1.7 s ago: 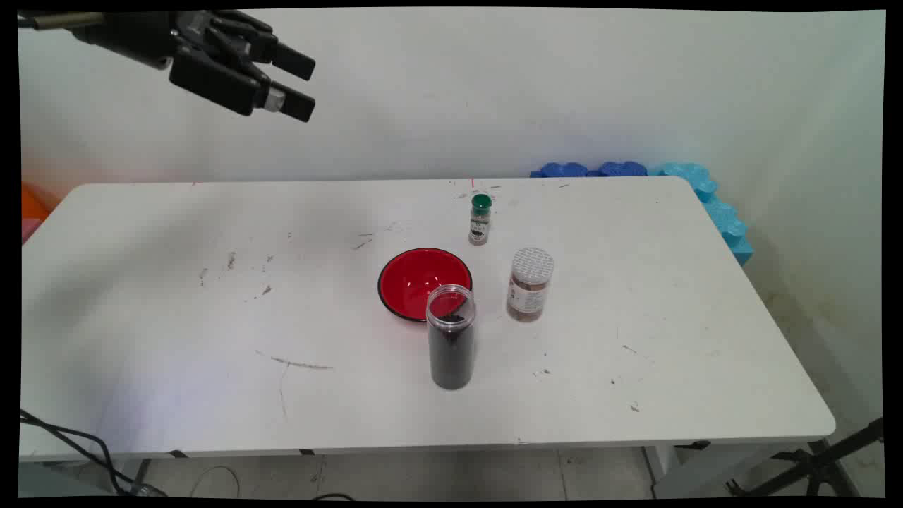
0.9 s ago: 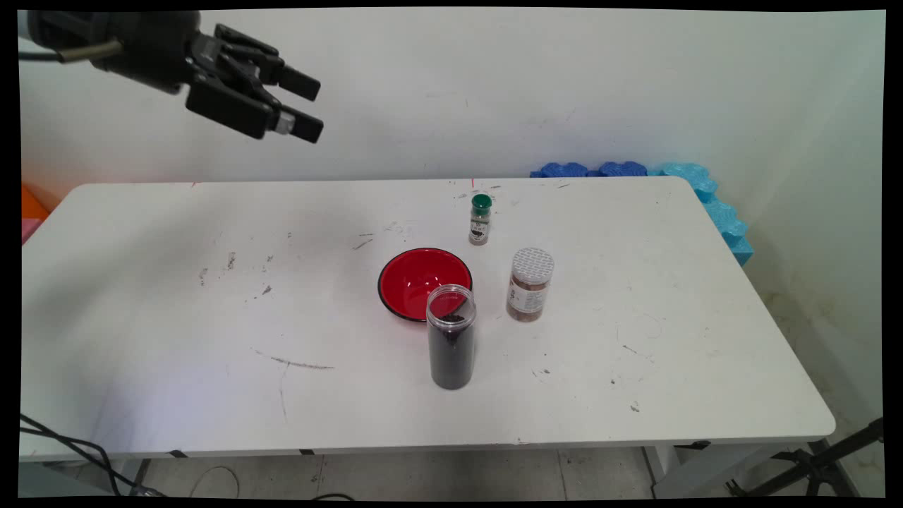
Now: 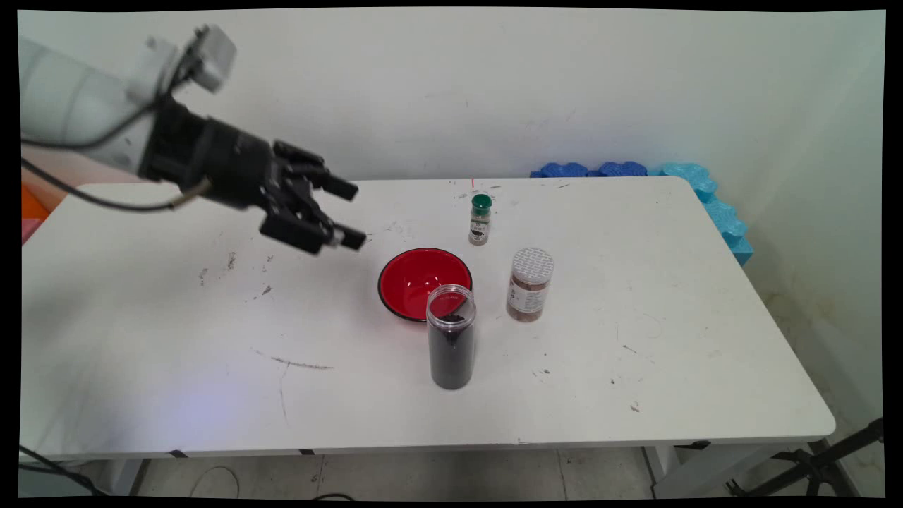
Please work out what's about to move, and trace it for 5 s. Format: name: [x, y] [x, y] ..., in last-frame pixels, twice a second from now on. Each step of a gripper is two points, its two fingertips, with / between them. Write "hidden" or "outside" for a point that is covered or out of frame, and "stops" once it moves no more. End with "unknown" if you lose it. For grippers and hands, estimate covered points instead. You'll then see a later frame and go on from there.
tall clear jar of dark granules: [451, 336] [451, 336] [451, 336] [451, 336] [451, 336] [452, 336] [457, 339] [445, 319] [432, 299] [413, 277] [407, 262]
black robot gripper: [363, 241]/[356, 192] [376, 295]/[370, 243] [397, 323]/[390, 270] [419, 347]/[411, 294] [447, 353]/[439, 302] [463, 356]/[455, 307] [470, 350]/[464, 313] [451, 331]/[448, 291] [433, 313]/[431, 270] [423, 293]/[421, 248] [419, 276]/[417, 236]

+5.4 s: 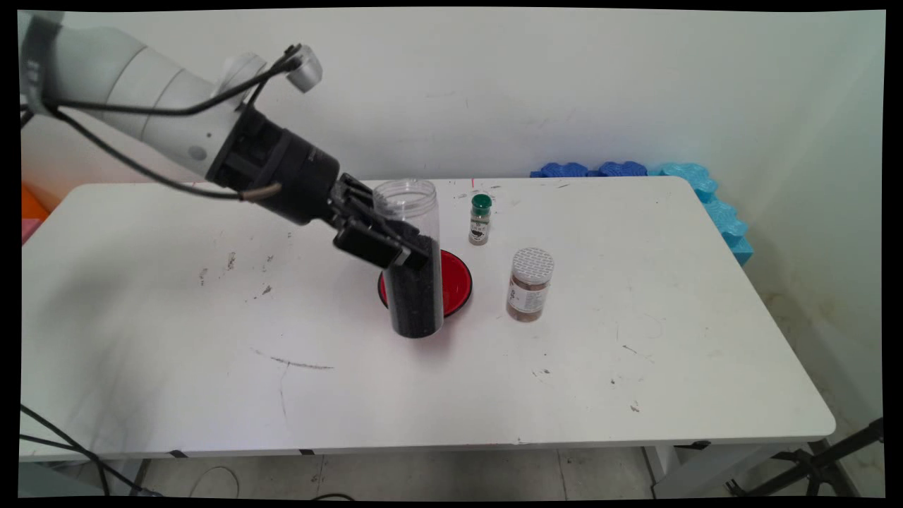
tall clear jar of dark granules: [411, 257] [414, 265] [419, 274] [426, 282] [434, 291] [442, 290] [450, 286] [458, 281] [464, 270] [468, 259] [471, 248]
black robot gripper: [425, 262]/[418, 234] [431, 261]/[422, 244] [437, 260]/[426, 254] [443, 265]/[426, 266] [450, 270]/[426, 278] [456, 264]/[427, 280] [461, 254]/[429, 279] [467, 245]/[430, 278] [471, 235]/[433, 272] [473, 225]/[436, 266] [473, 215]/[443, 260]

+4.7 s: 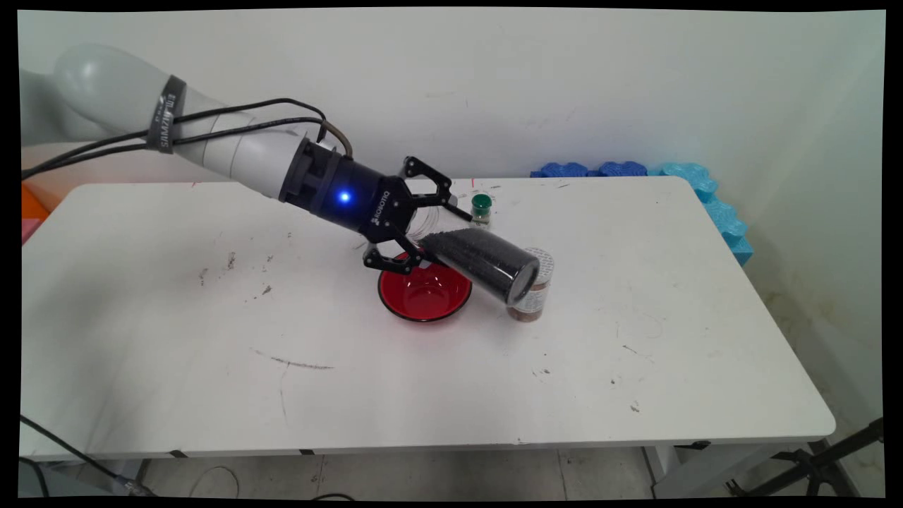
tall clear jar of dark granules: [470, 254] [472, 243] [476, 234] [477, 226] [477, 223] [477, 220] [479, 220] [482, 218] [486, 216] stops
black robot gripper: [473, 220]/[439, 262] [473, 210]/[446, 257] [473, 203]/[451, 253] [473, 196]/[456, 247] [471, 193]/[457, 246] [472, 192]/[459, 244] [473, 192]/[461, 244] [476, 190]/[465, 242] [479, 189]/[469, 240] stops

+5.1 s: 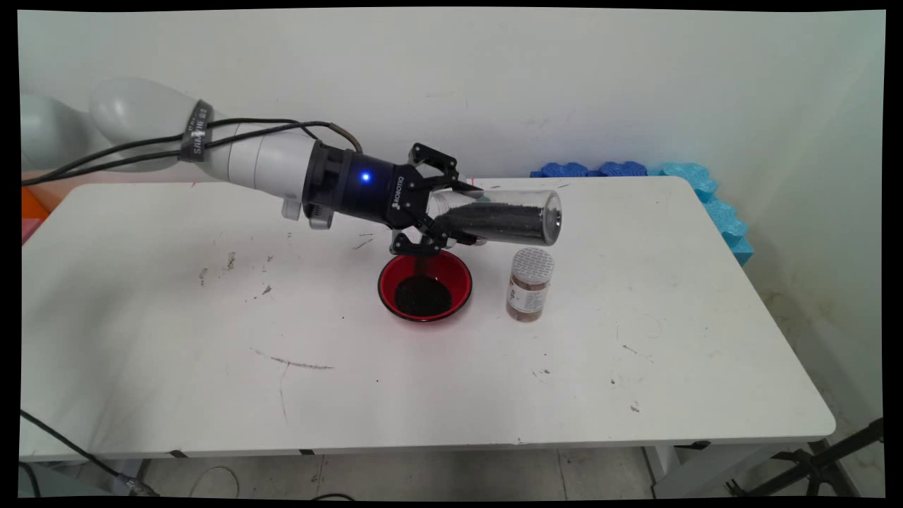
tall clear jar of dark granules: [490, 216] [491, 216] [490, 222] [487, 230] [483, 238] [481, 245] [479, 242] [474, 240] [468, 238] [462, 236] [456, 243]
black robot gripper: [483, 190]/[476, 241] [484, 192]/[477, 242] [484, 195]/[473, 246] [484, 198]/[467, 247] [484, 203]/[461, 248] [487, 208]/[459, 242] [488, 209]/[461, 230] [486, 215]/[463, 226] [482, 223]/[466, 225] [479, 231]/[468, 223] [469, 252]/[464, 226]

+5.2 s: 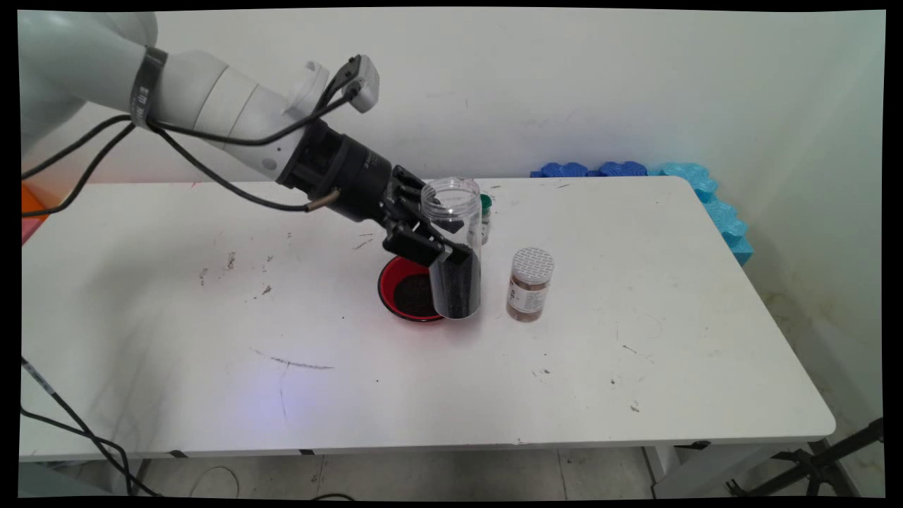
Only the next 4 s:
tall clear jar of dark granules: [453, 247] [456, 247] [464, 243] [469, 258] [467, 291] [464, 320] [461, 337] [461, 341] [461, 349]
black robot gripper: [464, 261]/[461, 227] [463, 265]/[463, 222] [473, 262]/[471, 218] [476, 276]/[475, 232] [475, 310]/[473, 268] [473, 339]/[469, 297] [472, 357]/[467, 315] [473, 361]/[468, 320] [471, 369]/[466, 313]

